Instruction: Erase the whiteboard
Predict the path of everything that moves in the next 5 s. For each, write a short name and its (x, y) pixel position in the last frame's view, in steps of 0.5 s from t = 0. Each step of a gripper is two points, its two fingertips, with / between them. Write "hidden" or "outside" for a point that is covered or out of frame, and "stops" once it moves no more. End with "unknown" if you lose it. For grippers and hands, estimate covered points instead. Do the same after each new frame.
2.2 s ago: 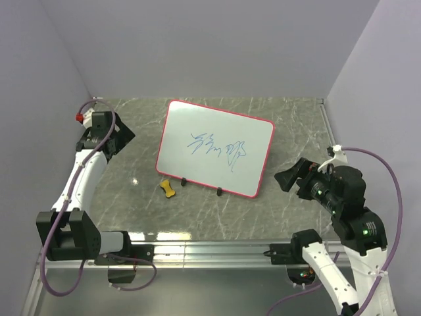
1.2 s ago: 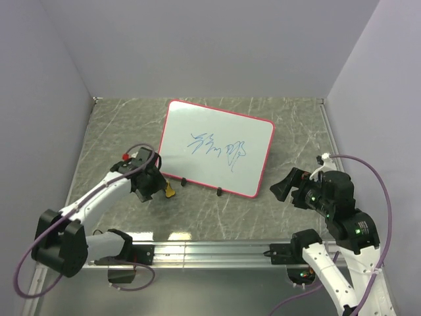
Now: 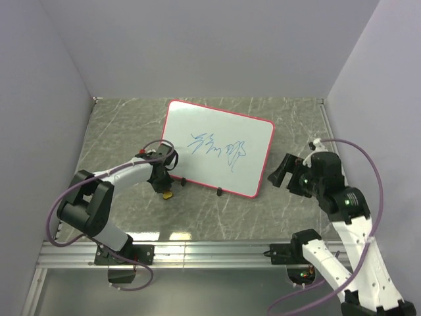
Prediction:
red-framed whiteboard: (214, 148) (214, 148) (214, 148) (214, 147) (213, 147) (215, 146) (217, 144) (220, 140) (220, 137) stops
yellow bone-shaped eraser: (165, 190) (188, 167) (211, 155) (236, 160) (233, 172) (220, 169) (222, 164) (231, 158) (228, 150) (233, 149) (228, 143)
robot's left gripper: (166, 190)/(166, 190) (172, 161)/(173, 161) (215, 149)/(215, 149) (238, 156)/(239, 156) (236, 172)/(236, 172) (223, 169)/(224, 169) (213, 159)/(214, 159) (247, 166)/(248, 166) (194, 142)/(194, 141) (241, 154)/(242, 154) (198, 128)/(199, 128)
robot's right gripper: (269, 177)/(289, 184) (259, 134)/(277, 143) (261, 155)/(270, 161) (255, 161)/(259, 165) (255, 163)/(259, 166) (255, 166)/(258, 167) (255, 168)/(258, 169) (256, 164)/(259, 165) stops

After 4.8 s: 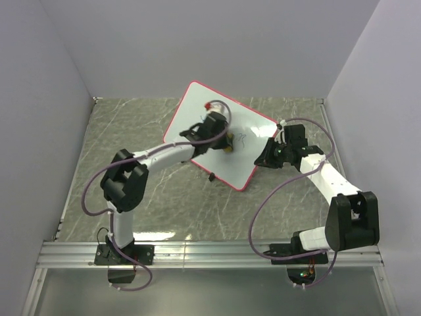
red-framed whiteboard: (220, 136) (221, 134) (221, 133) (220, 133) (218, 132) (216, 130) (216, 129) (217, 128) stops
yellow bone-shaped eraser: (228, 142) (228, 144) (223, 143) (192, 131) (195, 129) (215, 137) (192, 129) (202, 127) (203, 117) (213, 120) (215, 115)
robot's left gripper: (228, 142)/(228, 141) (203, 135)/(204, 135) (239, 150)/(239, 150) (190, 134)/(190, 133) (193, 120)/(194, 120) (216, 136)/(216, 136) (183, 126)/(183, 126) (220, 133)/(220, 133) (188, 113)/(189, 113) (219, 121)/(220, 122) (195, 108)/(196, 108)
robot's right gripper: (256, 163)/(258, 164) (254, 162)/(256, 162) (254, 161)/(256, 162) (251, 160)/(252, 160) (251, 160)/(251, 160) (252, 158)/(252, 159) (251, 158)/(252, 158) stops

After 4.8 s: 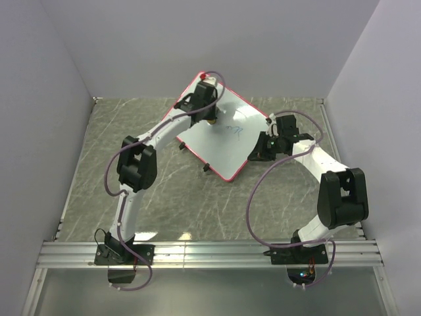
yellow bone-shaped eraser: (212, 116) (219, 113) (227, 115) (214, 123) (202, 127) (201, 129) (201, 129) (218, 124) (228, 130) (223, 131) (221, 139)
robot's left gripper: (213, 114)/(213, 115) (196, 106)/(197, 106) (234, 119)/(235, 119) (210, 121)/(211, 121) (203, 128)/(203, 128) (202, 131)/(203, 130) (202, 130)/(202, 130) (221, 123)/(222, 123) (234, 137)/(234, 137) (224, 131)/(224, 131) (222, 135)/(223, 135)
robot's right gripper: (249, 158)/(249, 159) (244, 162)/(244, 162) (235, 161)/(235, 161) (233, 156)/(233, 156) (225, 113)/(241, 114) (248, 98)/(262, 104) (237, 119)/(241, 121) (236, 120)/(236, 120) stops

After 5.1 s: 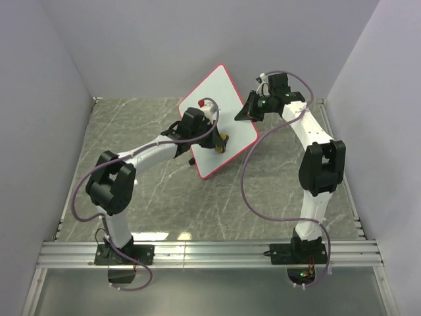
red-framed whiteboard: (218, 121) (217, 120) (215, 120) (214, 120) (214, 121) (213, 121) (213, 121) (213, 121) (212, 125) (203, 128) (194, 132)
yellow bone-shaped eraser: (222, 143) (217, 130) (206, 112) (210, 106) (213, 101) (200, 102) (208, 101) (207, 93) (199, 91) (180, 98) (152, 97)
robot's left gripper: (224, 144)/(224, 144) (218, 130)/(219, 130) (200, 105)/(201, 105) (215, 109)/(215, 109) (213, 101)/(214, 101) (202, 103)/(202, 103) (211, 102)/(211, 102) (209, 93)/(209, 93) (202, 86)/(203, 86) (179, 97)/(180, 96) (152, 97)/(152, 97)
robot's right gripper: (236, 119)/(236, 120) (234, 119)/(234, 119) (228, 121)/(228, 121) (227, 122)/(227, 122) (228, 124)/(228, 124) (228, 125)/(228, 125) (228, 125)/(228, 125) (228, 125)/(228, 125) (226, 128)/(226, 128) (217, 132)/(220, 133) (203, 148)/(219, 152)

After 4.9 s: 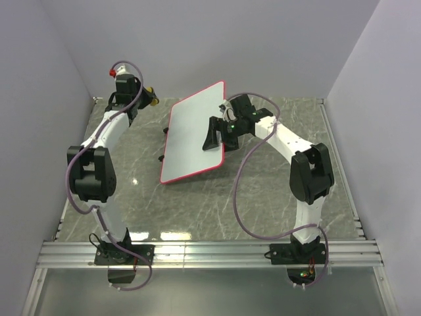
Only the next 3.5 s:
yellow bone-shaped eraser: (152, 96) (149, 105) (144, 116) (141, 138) (143, 168) (149, 179) stops
robot's left gripper: (152, 96)/(152, 96) (149, 105)/(150, 105) (144, 115)/(144, 115) (135, 137)/(141, 133) (122, 181)/(142, 168) (136, 198)/(155, 185) (126, 160)/(145, 146) unknown
robot's right gripper: (203, 149)/(218, 152) (200, 125)/(216, 129) (219, 129)/(236, 133) (232, 135)/(250, 137) (242, 154)/(260, 156) (248, 167)/(267, 167) (253, 165)/(271, 165) unknown

